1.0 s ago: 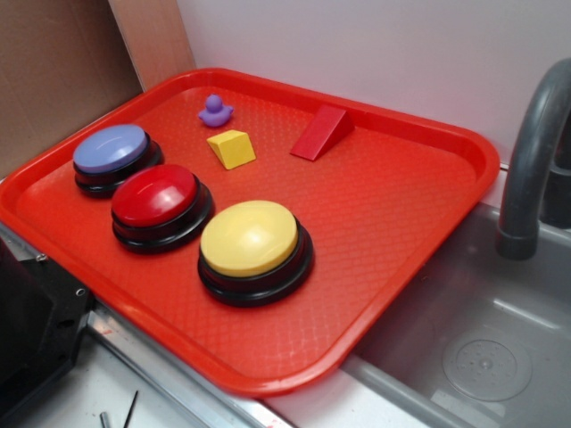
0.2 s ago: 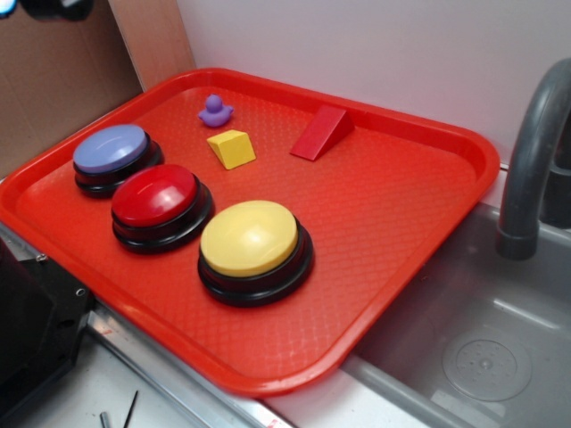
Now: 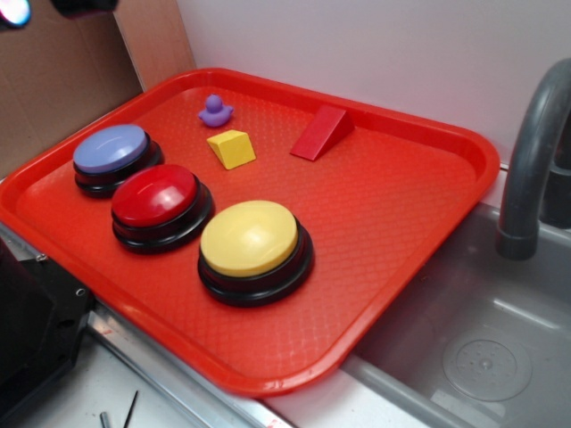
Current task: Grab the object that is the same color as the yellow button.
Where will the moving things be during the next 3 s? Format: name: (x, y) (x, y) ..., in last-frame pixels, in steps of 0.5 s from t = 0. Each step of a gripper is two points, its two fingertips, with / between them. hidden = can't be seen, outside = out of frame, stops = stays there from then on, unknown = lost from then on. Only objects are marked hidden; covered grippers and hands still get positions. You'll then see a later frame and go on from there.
yellow wedge block: (232, 149) (232, 149) (232, 149) (232, 149) (245, 144) (238, 114) (230, 84)
robot's right gripper: (28, 28)/(100, 13) (122, 72)/(193, 37) (184, 115)/(245, 85) (205, 140)/(261, 114) (224, 157)/(272, 135) (227, 156)/(268, 136) (215, 124)/(262, 107)

